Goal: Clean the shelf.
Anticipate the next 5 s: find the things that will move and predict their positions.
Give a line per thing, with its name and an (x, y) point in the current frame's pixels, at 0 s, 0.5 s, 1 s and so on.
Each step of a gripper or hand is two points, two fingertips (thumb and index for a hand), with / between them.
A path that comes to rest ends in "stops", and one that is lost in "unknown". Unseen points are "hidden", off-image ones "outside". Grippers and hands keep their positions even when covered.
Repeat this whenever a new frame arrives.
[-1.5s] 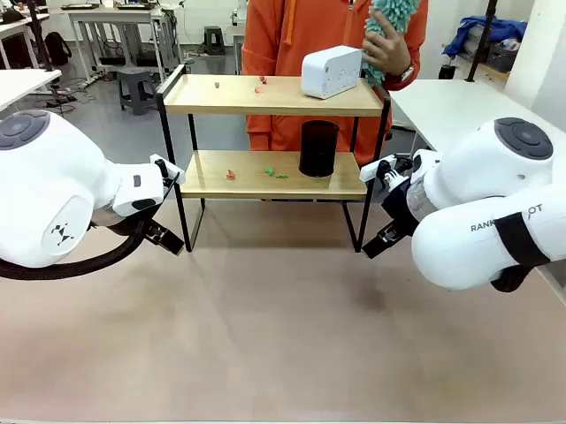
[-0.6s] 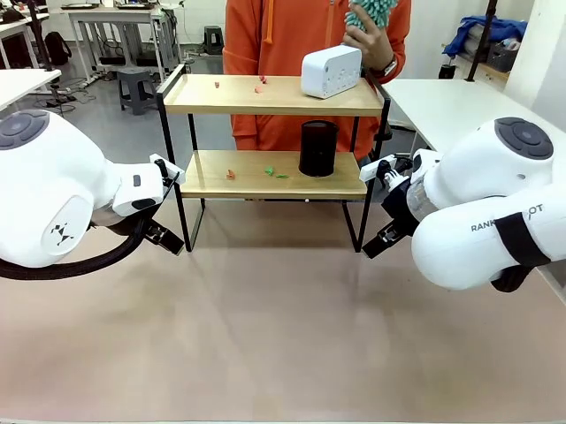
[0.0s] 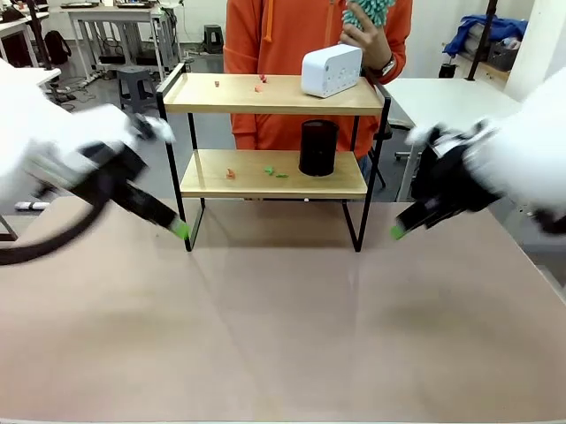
turquoise microfiber duster: (370, 6) (394, 22) (419, 38) (437, 72) (435, 101) (433, 104) (430, 106) (427, 108) (427, 109) (427, 109) (445, 107)
human hand: (364, 11)/(348, 4) (373, 35)/(356, 31) (382, 58)/(364, 58) (394, 82)/(373, 86) (402, 101)/(380, 111) (402, 105)/(380, 115) (402, 106)/(380, 117) (402, 107)/(380, 117) (402, 108)/(380, 118) (402, 108)/(380, 118) (432, 131)/(400, 153)
robot's left gripper: (186, 239)/(162, 224) outside outside outside stops
robot's right gripper: (422, 228)/(391, 236) outside outside outside outside (507, 130)/(519, 76) (443, 142)/(438, 96) (442, 134)/(438, 93) (438, 132)/(435, 102) (434, 123)/(434, 117) (457, 124)/(457, 118)

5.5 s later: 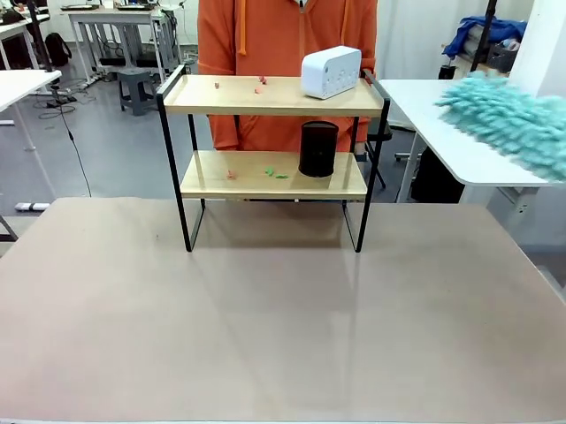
turquoise microfiber duster: (528, 135) (532, 143) (534, 153) (533, 165) (531, 178) (501, 218) (418, 201) (397, 194) (373, 180) (345, 173) (314, 181)
black cylindrical cup: (318, 148) (318, 148) (318, 133) (317, 95) (317, 57) (313, 46) (320, 36) (345, 27) (354, 25) stops
thin green paper scrap: (281, 176) (281, 176) (281, 176) (281, 176) (281, 176) (281, 176) (281, 176) (281, 176) (281, 176) (281, 176) (265, 178)
human hand: (361, 148)/(356, 160) (344, 135)/(342, 148) (330, 112)/(333, 125) (319, 78)/(333, 86) (309, 43)/(333, 46) (302, 35)/(327, 35) (311, 22)/(333, 22) (337, 12)/(358, 16) (347, 11)/(366, 15) stops
robot's right gripper: outside outside outside outside outside outside (452, 236)/(449, 235) (433, 231)/(430, 230) (403, 212)/(399, 211) (362, 203)/(357, 202) (333, 213)/(329, 212)

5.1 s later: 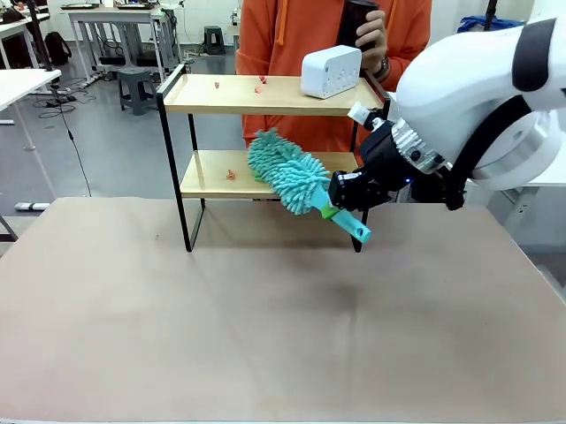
turquoise microfiber duster: (308, 184) (293, 209) (317, 230) (398, 201) (535, 138) (542, 163) (543, 157) (544, 155) (544, 155) (534, 150) (487, 128)
black cylindrical cup: (356, 26) (353, 26) (352, 26) (351, 26) (348, 27) (342, 30) (326, 111) (319, 144) stops
white power socket box: (331, 72) (331, 72) (331, 72) (331, 72) (331, 72) (331, 72) (331, 72) (328, 59) (323, 39) (318, 22) (313, 19)
orange paper scrap: (231, 175) (204, 204) (210, 260) stops
green paper scrap: (255, 173) hidden (222, 255) stops
thin green paper scrap: (259, 179) hidden (236, 257) stops
human hand: (348, 11)/(366, 16) (346, 11)/(363, 15) (345, 11)/(362, 15) (343, 11)/(360, 16) (341, 13)/(357, 18) (335, 19)/(350, 23) (327, 91)/(337, 102) (325, 92)/(333, 102) (327, 45)/(336, 49) (328, 8)/(335, 8) (322, 12)/(319, 11)
robot's right gripper: (327, 218)/(322, 217) (329, 239)/(326, 239) (372, 250)/(371, 250) (495, 247)/(502, 246) outside outside outside outside outside outside outside

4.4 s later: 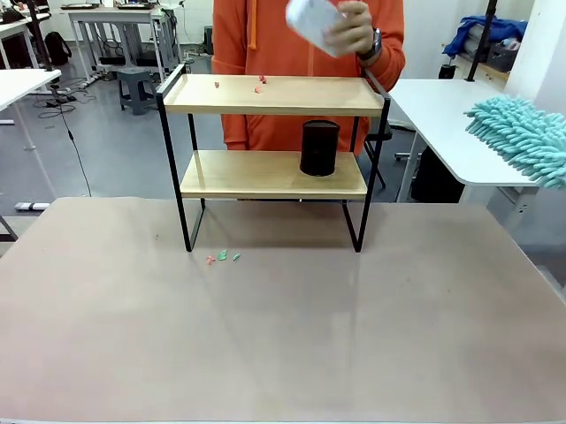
turquoise microfiber duster: (544, 155) (497, 132) (450, 110) (402, 88) (387, 101) (356, 77) (328, 62) (303, 79) (303, 99) (361, 124) (371, 104)
white power socket box: (319, 23) (314, 20) (308, 16) (302, 13) (324, 11) (334, 11) (343, 11) (345, 9) (348, 7) (348, 6) (344, 4)
thin red paper scrap: (217, 85) (217, 85) (217, 85) (217, 85) (217, 85) (217, 85) (217, 85) (217, 85) (188, 109) (184, 301) (184, 301)
red paper scrap: (263, 79) (263, 79) (263, 79) (263, 79) (263, 79) (263, 79) (263, 79) (241, 83) (205, 127) (228, 276) (228, 276)
small salmon paper scrap: (257, 90) (257, 90) (257, 90) (257, 90) (257, 90) (257, 90) (257, 90) (253, 91) hidden (265, 269) (265, 269)
human hand: (329, 7)/(338, 7) (323, 11)/(323, 11) (317, 15)/(307, 14) (311, 19)/(292, 18) (337, 13)/(311, 0) (347, 14)/(323, 0) (356, 15)/(333, 0) (357, 14)/(333, 0) (360, 12)/(334, 0) (360, 12)/(335, 0) (356, 11)/(330, 0)
robot's right gripper: outside outside (503, 106)/(502, 102) (433, 133)/(430, 131) (416, 138)/(411, 137) (381, 96)/(376, 95) (351, 89)/(346, 87) (330, 105)/(325, 103) (354, 121)/(351, 120) (445, 137)/(448, 135) (456, 129)/(460, 125)

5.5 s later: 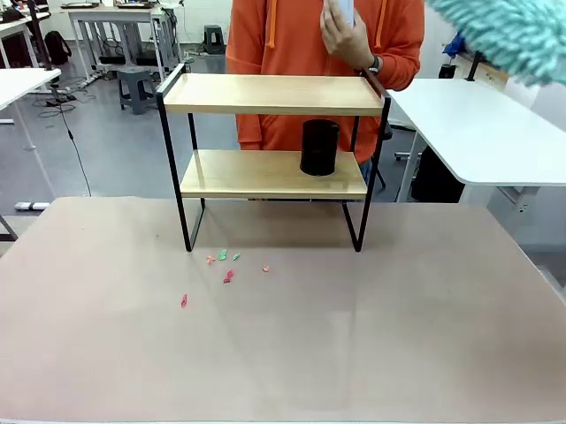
turquoise microfiber duster: (538, 40) (538, 170) (538, 166) (538, 164) (538, 164) (509, 144) (480, 123) (447, 146) (410, 198) (383, 223) (372, 208)
white power socket box: (343, 4) (343, 4) (331, 9) (326, 42) (332, 72) hidden hidden hidden hidden (333, 72) (333, 72)
human hand: (356, 9)/(329, 0) (355, 9)/(329, 0) (343, 4)/(326, 10) (331, 22)/(334, 34) (326, 47)/(348, 49) (347, 104)/(361, 112) (367, 161)/(373, 174) outside outside outside outside
robot's left gripper: outside outside outside outside outside outside outside/(8, 116) outside/(39, 132) (84, 89)/(113, 133) (159, 130)/(180, 167) (236, 201)/(241, 217)
robot's right gripper: outside (553, 203)/(553, 197) (559, 200)/(560, 193) (559, 199)/(560, 193) (559, 199)/(560, 193) (561, 187)/(562, 181) outside (562, 168)/outside (531, 220)/(539, 218) (508, 212)/(516, 210) (503, 198)/(511, 196)

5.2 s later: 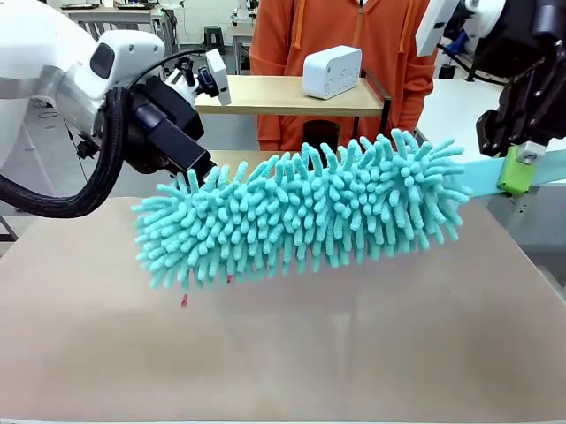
turquoise microfiber duster: (367, 201) (367, 203) (370, 208) (366, 196) (366, 196) (366, 196) (363, 199) (336, 193) (302, 185) (224, 83) (66, 26)
robot's left gripper: (241, 207)/(246, 221) (230, 184)/(242, 204) (213, 166)/(237, 199) (207, 178)/(239, 212) (240, 221)/(242, 223) (237, 220)/(244, 226) (237, 222)/(242, 226) (211, 223)/(218, 226) (172, 211)/(180, 215) (125, 135)/(134, 142) (7, 64)/(18, 74)
robot's right gripper: (500, 193)/(508, 191) (497, 199)/(505, 197) (498, 203)/(506, 200) (493, 196)/(500, 193) (493, 196)/(500, 192) (493, 196)/(500, 193) (477, 194)/(528, 169) (447, 168)/(470, 134) (434, 210)/(438, 168) (436, 217)/(441, 175) (436, 216)/(441, 174)

